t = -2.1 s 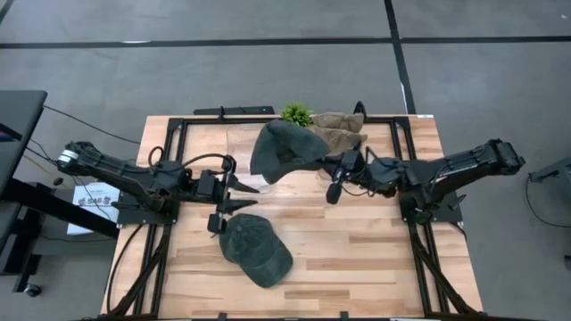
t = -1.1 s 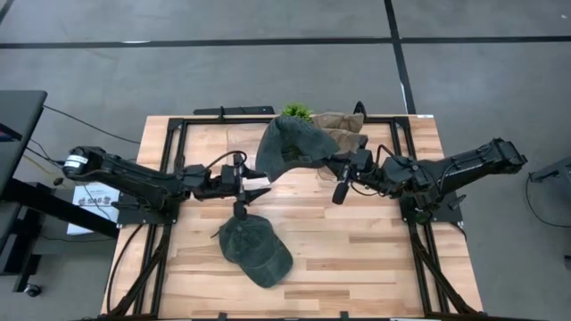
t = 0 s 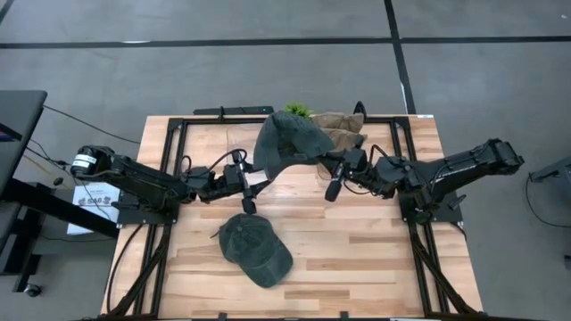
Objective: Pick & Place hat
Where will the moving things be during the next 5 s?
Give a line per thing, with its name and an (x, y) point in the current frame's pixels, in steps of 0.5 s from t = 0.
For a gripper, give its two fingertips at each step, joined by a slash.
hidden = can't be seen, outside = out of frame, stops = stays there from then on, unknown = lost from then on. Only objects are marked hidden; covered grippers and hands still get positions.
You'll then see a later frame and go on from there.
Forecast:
dark green baseball cap: (289, 142) (286, 141) (282, 140) (279, 142) (277, 141) (275, 147) (268, 171) (266, 209) (268, 238) (271, 250) (276, 256)
robot's left gripper: (271, 167)/(274, 179) (271, 164)/(275, 176) (269, 156)/(273, 168) (268, 155)/(273, 166) (271, 160)/(271, 161) (264, 154)/(264, 155) (252, 168)/(252, 169) (248, 216)/(248, 217) (252, 236)/(252, 237) (255, 248)/(254, 248) (263, 254)/(262, 254)
robot's right gripper: (314, 154)/(314, 154) (313, 153)/(313, 153) (307, 158)/(307, 158) (305, 159)/(305, 159) (303, 164)/(304, 162) (303, 172)/(307, 164) (306, 181)/(310, 171) (308, 197)/(310, 186) (309, 200)/(308, 193) (306, 210)/(305, 205) (306, 217)/(305, 213)

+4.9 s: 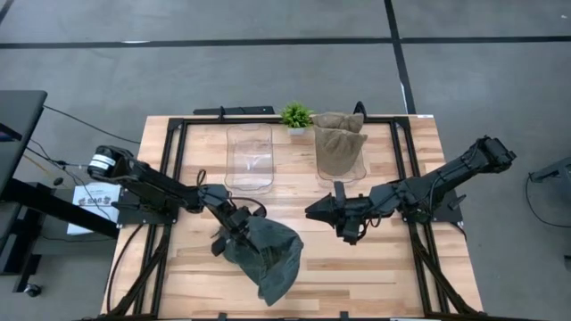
dark green baseball cap: (274, 256) (283, 256) (292, 257) (298, 256) (301, 257) (303, 258) stops
robot's left gripper: (260, 253)/(259, 253) (273, 258)/(273, 259) (275, 257)/(274, 258) (280, 246)/(279, 247) (277, 254)/(276, 255) (276, 259)/(275, 260) (276, 260)/(275, 260) (275, 260)/(275, 260) stops
robot's right gripper: (306, 216)/(305, 212) (308, 225)/(306, 221) (310, 234)/(309, 231) (313, 241)/(312, 238) (313, 242)/(312, 239) (315, 244)/(313, 242) (314, 241)/(314, 241) (312, 235)/(312, 235) (311, 235)/(311, 235) (313, 237)/(313, 237) (315, 242)/(315, 242)

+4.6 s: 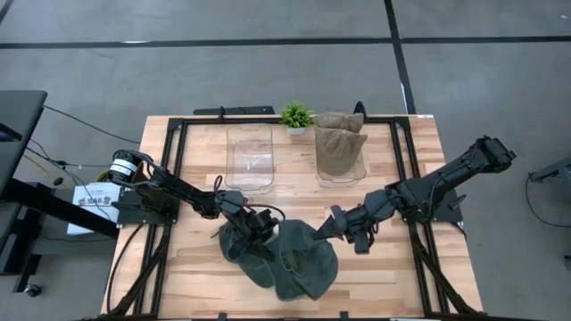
dark green baseball cap: (303, 259) (305, 260) (306, 261) (309, 261) (322, 260) (321, 238) (314, 206) (308, 179) (306, 176) (304, 175) (299, 176)
robot's left gripper: (276, 259)/(273, 262) (277, 258)/(271, 264) (277, 252)/(272, 257) (282, 239)/(276, 245) (287, 222)/(280, 231) (284, 199)/(277, 210) (271, 184)/(267, 199) (279, 198)/(276, 212) (289, 195)/(287, 210) (293, 195)/(292, 209) (293, 193)/(292, 205)
robot's right gripper: (313, 239)/(313, 239) (315, 242)/(315, 242) (319, 249)/(319, 249) (319, 249)/(319, 249) (318, 246)/(318, 246) (317, 224)/(317, 224) (312, 193)/(312, 193) (312, 164)/(312, 164) (311, 160)/(311, 160) (310, 159)/(310, 159) (302, 164)/(302, 164)

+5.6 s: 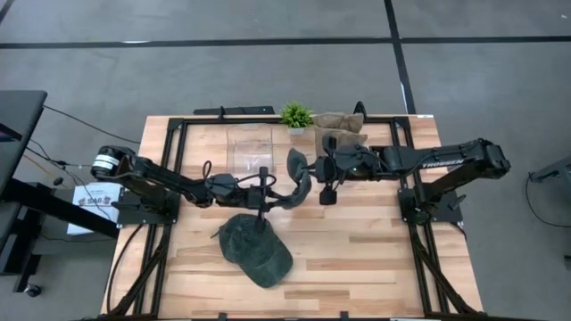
dark green baseball cap: (297, 180) (294, 207) (287, 230) (277, 232) (269, 234) (260, 236) (252, 239) (250, 246) (251, 246) (253, 242) (256, 239)
robot's left gripper: (292, 202)/(292, 202) (288, 206)/(288, 206) (286, 214)/(286, 214) (277, 223)/(277, 224) (247, 227)/(247, 228) (240, 226)/(240, 226) (242, 227)/(241, 227) (238, 236)/(238, 236) (239, 236)/(238, 236) (243, 231)/(243, 232) (248, 226)/(248, 226)
robot's right gripper: (302, 170)/(302, 170) (306, 190)/(305, 185) (313, 218)/(309, 202) (316, 220)/(311, 204) (318, 222)/(316, 204) (310, 219)/(308, 204) (298, 224)/(294, 210) (283, 231)/(277, 219) (284, 240)/(275, 228) (286, 243)/(276, 232) (285, 245)/(277, 236)

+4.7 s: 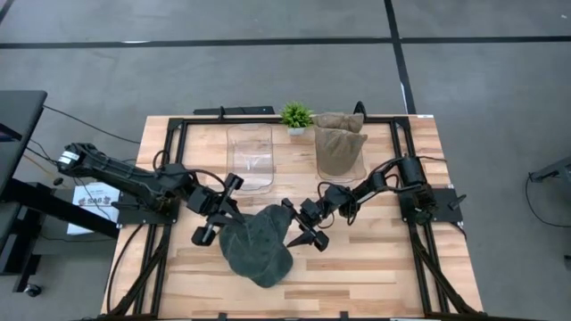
dark green baseball cap: (254, 240) (257, 239) (257, 240) (257, 242) (258, 243) (259, 245) (272, 247) (286, 249) (295, 252) (293, 249) (288, 241)
robot's left gripper: (247, 226)/(246, 227) (248, 226)/(248, 226) (248, 227)/(248, 229) (250, 231)/(244, 239) (251, 229)/(244, 239) (241, 219)/(234, 230) (247, 222)/(241, 233) (254, 234)/(248, 244) (252, 238)/(245, 248) (255, 237)/(248, 247) (259, 229)/(253, 240)
robot's right gripper: (287, 246)/(277, 235) (282, 241)/(281, 239) (282, 241)/(282, 241) (284, 244)/(283, 243) (286, 245)/(286, 245) (289, 248)/(289, 248) (293, 251)/(293, 251) (296, 250)/(296, 250) (315, 249)/(315, 249) (313, 245)/(313, 244) (312, 235)/(312, 234)

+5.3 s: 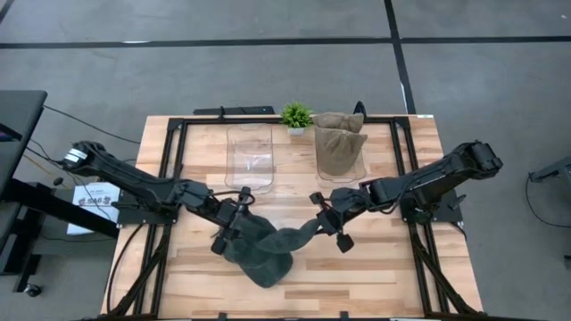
robot's left gripper: (264, 228)/(259, 239) (274, 224)/(271, 234) (276, 218)/(273, 229) (276, 219)/(273, 229) (275, 221)/(272, 231) (274, 222)/(272, 232) (273, 223)/(271, 232) (273, 225)/(271, 233) (270, 236)/(269, 238) stops

